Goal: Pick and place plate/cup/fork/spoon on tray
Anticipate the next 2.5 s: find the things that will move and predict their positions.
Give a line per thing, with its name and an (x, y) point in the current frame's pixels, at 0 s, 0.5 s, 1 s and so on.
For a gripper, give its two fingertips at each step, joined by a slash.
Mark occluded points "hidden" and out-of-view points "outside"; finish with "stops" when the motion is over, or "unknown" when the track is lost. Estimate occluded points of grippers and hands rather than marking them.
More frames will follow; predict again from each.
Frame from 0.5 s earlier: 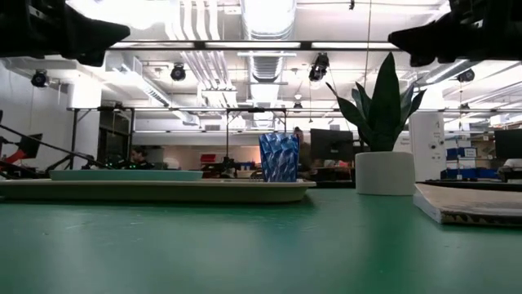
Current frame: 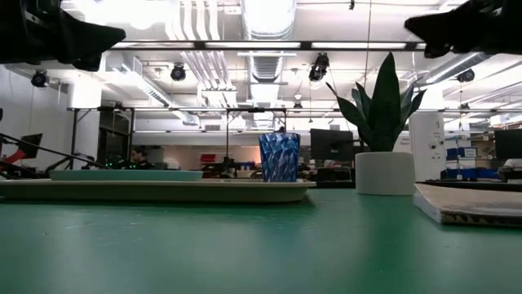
robot's left gripper: (126, 40)/(126, 40) (126, 46)/(126, 46) (129, 68)/(129, 68) (130, 72)/(130, 72) (130, 74)/(130, 74) (131, 76)/(131, 76)
robot's right gripper: (399, 34)/(397, 35) (413, 41)/(411, 42) (420, 49)/(417, 51) (419, 52)/(416, 55) stops

